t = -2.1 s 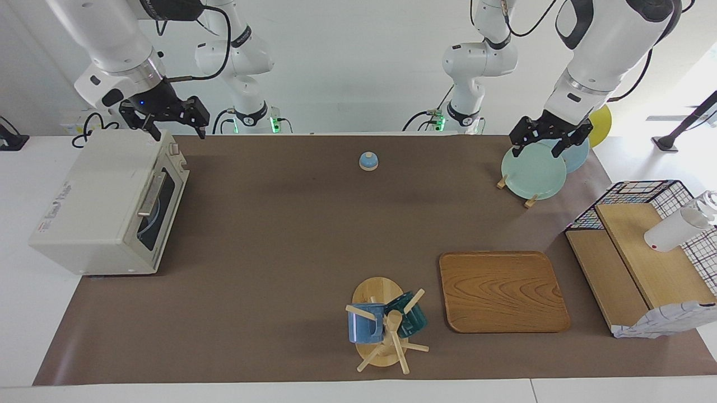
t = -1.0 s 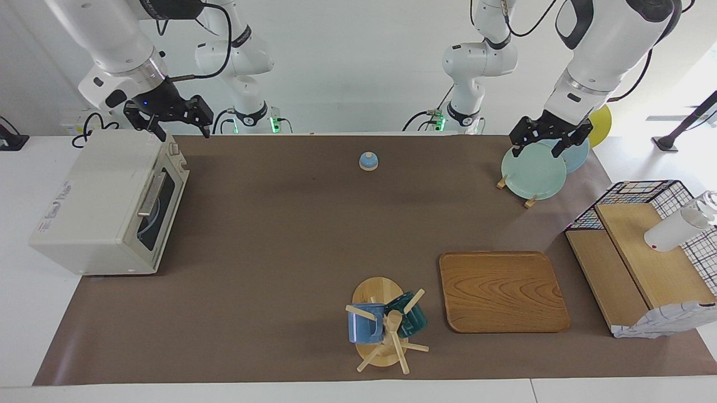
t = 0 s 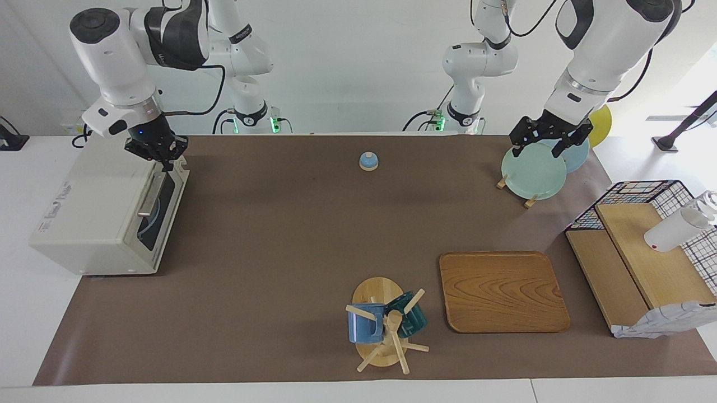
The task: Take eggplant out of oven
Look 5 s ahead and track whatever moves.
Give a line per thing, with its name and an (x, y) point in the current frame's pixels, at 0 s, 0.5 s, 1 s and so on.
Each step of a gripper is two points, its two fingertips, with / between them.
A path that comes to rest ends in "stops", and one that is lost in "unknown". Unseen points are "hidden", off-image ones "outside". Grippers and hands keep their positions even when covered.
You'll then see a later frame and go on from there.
oven door: (159, 212) (159, 212) (159, 212) (159, 212) (162, 212) (168, 212) (180, 216) (191, 221) (195, 224) stops
light blue plate: (146, 215) (146, 215) (146, 215) (146, 215) (146, 215) (146, 215) (148, 214) (153, 214) (155, 214) stops
purple eggplant: hidden hidden hidden hidden hidden (137, 218) (143, 218) (150, 218) (154, 218) stops
robot's right gripper: (169, 168)/(169, 168) (158, 176)/(159, 176) (152, 180)/(153, 180) (149, 183)/(149, 184) (156, 188)/(156, 188) (178, 192)/(179, 192) (206, 205)/(206, 205) (223, 219)/(223, 219) (227, 224)/(227, 224) (234, 224)/(234, 224) (229, 210)/(240, 210)

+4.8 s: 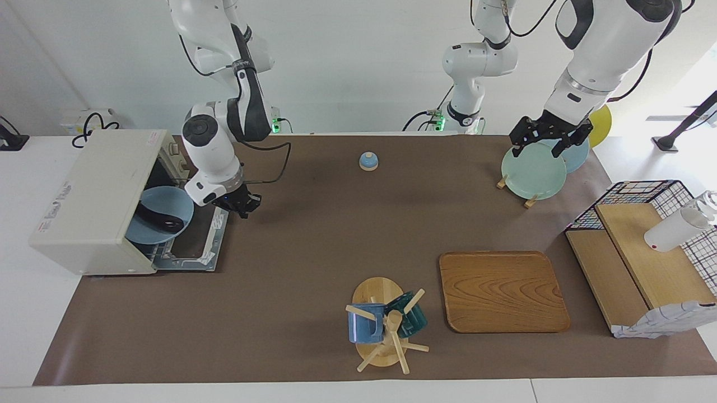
light blue plate: (160, 215) (160, 215) (160, 215) (160, 215) (160, 215) (159, 215) (159, 210) (205, 203) (284, 196) (346, 205) (358, 213)
purple eggplant: (158, 218) (158, 218) (158, 218) (158, 218) (158, 218) (157, 218) (158, 209) (190, 198) (269, 192) (331, 201) (344, 208)
robot's right gripper: (243, 217)/(245, 217) (196, 200)/(213, 201) (185, 201)/(198, 202) (184, 204)/(196, 204) (185, 207)/(196, 207) (184, 209)/(193, 209) (189, 206)/(190, 206) (238, 195)/(239, 195) (316, 193)/(317, 193) (375, 204)/(376, 204) (386, 210)/(387, 210)

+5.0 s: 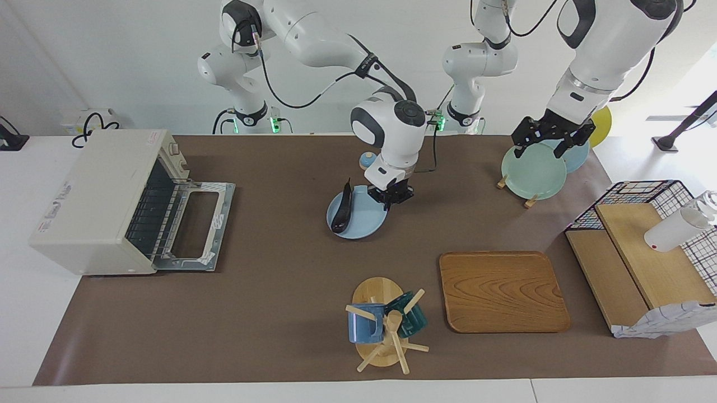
oven door: (197, 226) (197, 226) (197, 226) (197, 226) (197, 226) (197, 226) (195, 224) (182, 219) (165, 213) (159, 212) (159, 212)
robot's left gripper: (520, 155)/(556, 154) (522, 157)/(559, 156) (522, 158)/(559, 158) (499, 163)/(537, 166) (435, 190)/(470, 196) (370, 207)/(402, 215) (336, 212)/(366, 221) (335, 211)/(363, 218) (335, 211)/(363, 218) (335, 211)/(359, 217) (341, 215)/(355, 218)
robot's right gripper: (385, 210)/(386, 210) (391, 211)/(394, 211) (375, 205)/(387, 205) (300, 208)/(301, 208) (248, 219)/(249, 219) (232, 223)/(232, 223) (228, 221)/(228, 221) (215, 209)/(216, 209) (172, 190)/(173, 190) (154, 180)/(154, 180) (164, 156)/(168, 156)

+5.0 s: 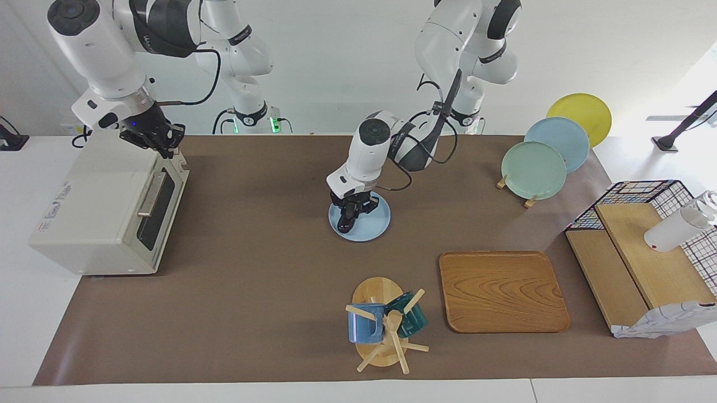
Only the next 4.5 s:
purple eggplant: (348, 210) (365, 213) (444, 233) (487, 266) (495, 285) (490, 285) (484, 284) stops
robot's left gripper: (342, 215)/(355, 218) (359, 217)/(373, 219) (438, 234)/(453, 235) (487, 271)/(502, 271) (488, 288)/(504, 288) (490, 286)/(521, 287) (526, 249)/(560, 247) (532, 173)/(567, 170) (517, 164)/(552, 161) (523, 158)/(559, 155)
robot's right gripper: (165, 156)/(170, 156) (154, 157)/(188, 155) (168, 152)/(207, 152) (158, 155)/(197, 156) (146, 165)/(186, 167) stops

